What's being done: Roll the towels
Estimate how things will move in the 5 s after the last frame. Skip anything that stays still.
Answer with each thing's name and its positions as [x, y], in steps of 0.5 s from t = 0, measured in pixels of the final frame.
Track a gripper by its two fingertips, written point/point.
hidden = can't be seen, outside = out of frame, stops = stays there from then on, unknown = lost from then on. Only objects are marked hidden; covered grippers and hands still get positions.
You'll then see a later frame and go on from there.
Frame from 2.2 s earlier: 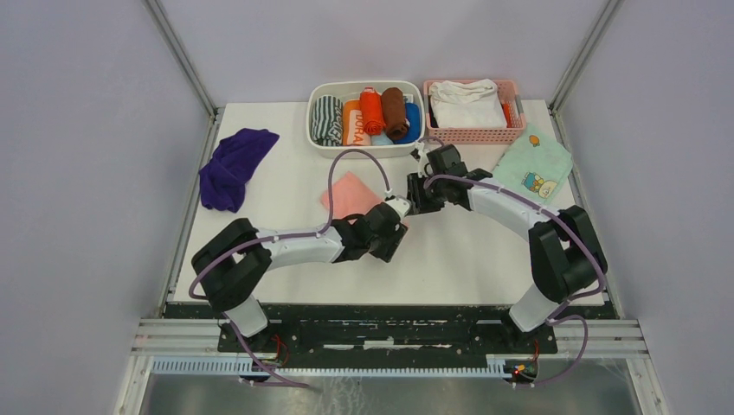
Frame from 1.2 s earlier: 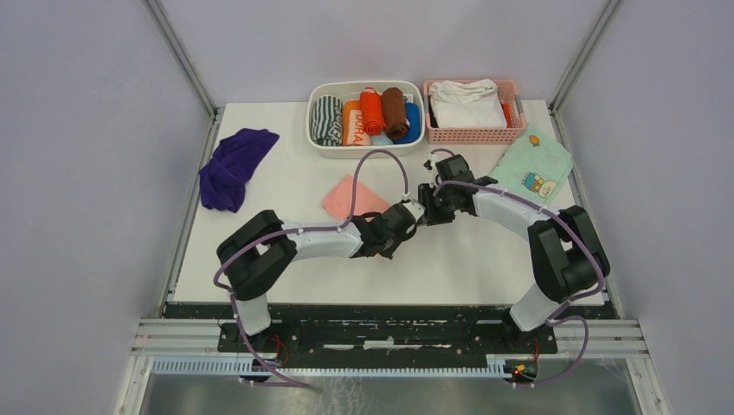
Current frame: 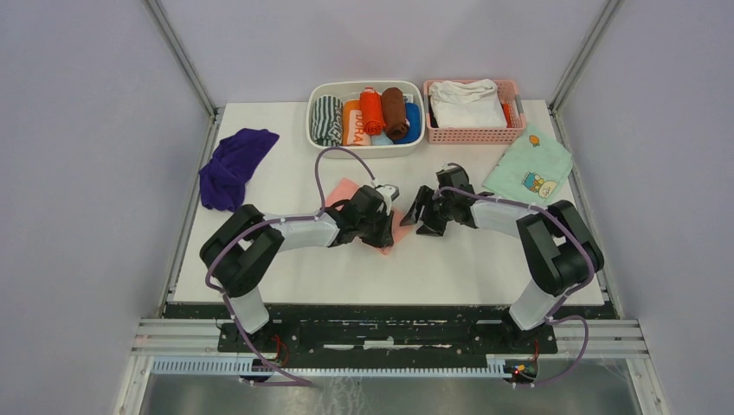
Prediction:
robot's left gripper: [390, 242]/[392, 243] [390, 242]/[393, 243] [387, 241]/[403, 250] [388, 241]/[403, 254] [395, 245]/[397, 246] [390, 239]/[390, 239] [387, 236]/[387, 236] stops
robot's right gripper: [401, 223]/[416, 231] [401, 223]/[407, 227] [408, 229]/[408, 229] [409, 227]/[409, 227] [411, 228]/[411, 228] [407, 214]/[413, 217] [409, 213]/[416, 217] [399, 215]/[407, 220] [395, 213]/[403, 220] [393, 211]/[400, 218] [390, 208]/[397, 215]

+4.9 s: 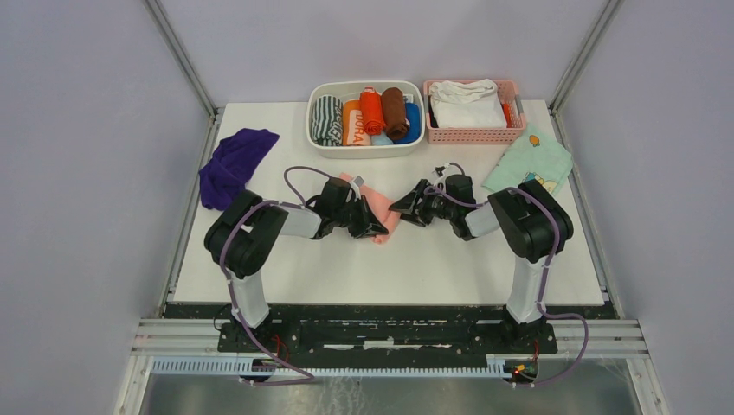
robot's left gripper: [386, 232]/[386, 232] [386, 232]/[386, 232] [384, 231]/[384, 231] [384, 231]/[384, 231] [381, 231]/[383, 230] [376, 229]/[394, 232] [389, 236]/[405, 250] [396, 238]/[408, 251] [391, 234]/[402, 247] [397, 235]/[410, 249] [397, 243]/[408, 256]
robot's right gripper: [390, 208]/[398, 215] [392, 207]/[399, 215] [394, 207]/[399, 214] [393, 208]/[398, 213] [395, 213]/[396, 213] [407, 220]/[407, 220] stops

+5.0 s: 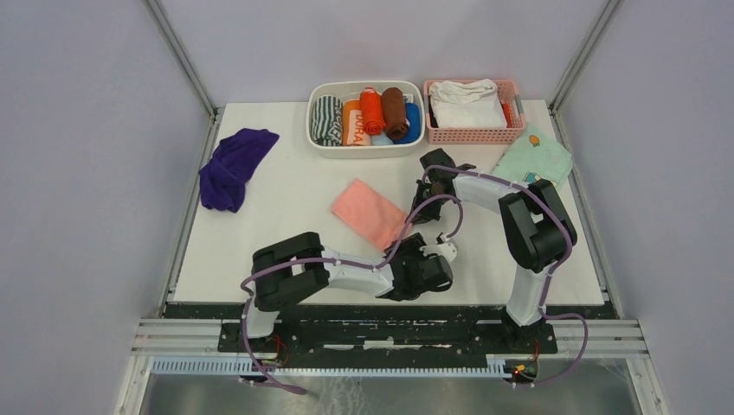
robot's left gripper: [397, 242]/[407, 256] [392, 237]/[403, 249] [388, 239]/[394, 246] [389, 239]/[389, 239] [389, 236]/[389, 236] [385, 235]/[385, 235] [382, 236]/[383, 235] [376, 231]/[393, 232] [397, 234]/[415, 247] [397, 242]/[398, 243] [380, 230]/[380, 230]
robot's right gripper: [409, 223]/[409, 223] [409, 222]/[409, 222] [409, 222]/[409, 222] [403, 211]/[407, 213] [405, 203]/[415, 210] [395, 205]/[403, 213] [392, 215]/[393, 216] [403, 219]/[403, 219] [408, 222]/[408, 222] [409, 222]/[409, 222] [401, 205]/[412, 211]

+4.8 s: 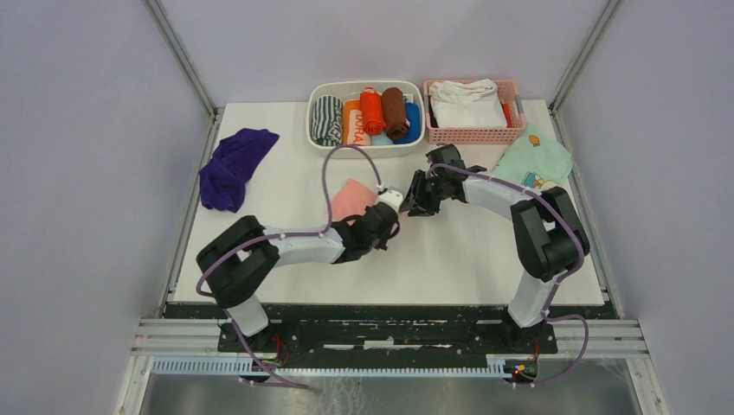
robot's left gripper: [384, 232]/[384, 232] [377, 229]/[377, 229] [378, 231]/[378, 231] [379, 230]/[379, 230] [371, 231]/[377, 225] [385, 228]/[404, 233] [384, 235]/[400, 245] [387, 237]/[388, 238] [378, 225]/[379, 225] stops
robot's right gripper: [400, 210]/[408, 213] [393, 203]/[403, 210] [382, 206]/[390, 213] [378, 207]/[384, 213] [386, 213]/[386, 213] [395, 218]/[395, 218] [397, 219]/[397, 219] [395, 215]/[397, 216] [392, 205]/[404, 213] [382, 202]/[392, 212] [378, 210]/[381, 213]

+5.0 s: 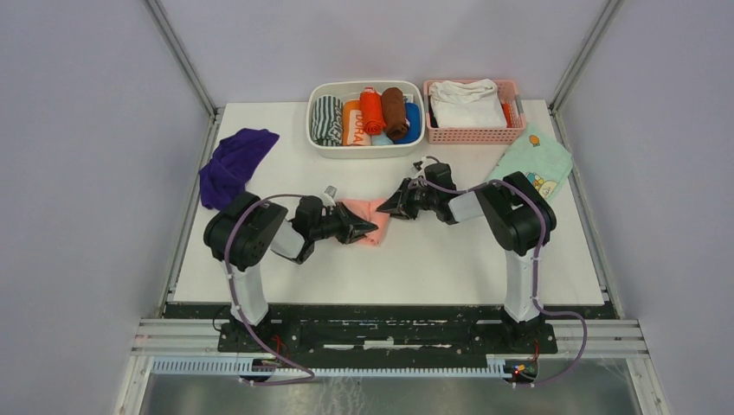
pink towel: [364, 220] [379, 222] [380, 225] [380, 226] [381, 226] [377, 222] [369, 220] [365, 221] [366, 221] [372, 225] [375, 226]
robot's left gripper: [377, 229]/[377, 228] [373, 227]/[389, 224] [386, 229]/[407, 237] [392, 235]/[409, 245] [394, 231]/[409, 239] [387, 235]/[387, 235] [367, 230]/[367, 230] [364, 230]/[364, 230] [363, 230]/[368, 228] [364, 233]/[386, 236] [376, 229]/[398, 239]
robot's right gripper: [379, 211]/[381, 213] [396, 212]/[396, 212] [403, 217]/[403, 217] [404, 216]/[404, 216] [404, 217]/[404, 217] [397, 217]/[397, 217] [383, 205]/[395, 210] [373, 208]/[386, 215] [376, 212]/[378, 213] [388, 215]/[388, 215] [391, 218]/[391, 218]

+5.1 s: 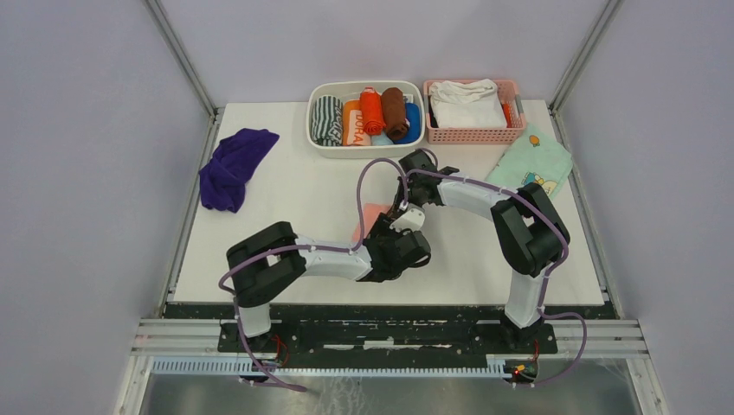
robot's left gripper: [377, 230]/[397, 240] [379, 232]/[379, 232] [370, 224]/[370, 224] [374, 222]/[374, 222] [368, 224]/[375, 221] [361, 226]/[386, 230] [373, 228]/[395, 238] [369, 227]/[390, 238] [368, 224]/[391, 237] [367, 229]/[386, 239] [376, 233]/[380, 236]
robot's right gripper: [391, 218]/[391, 218] [384, 213]/[390, 215] [378, 202]/[389, 210] [377, 202]/[387, 212] [379, 208]/[383, 211] [384, 213]/[390, 215] stops

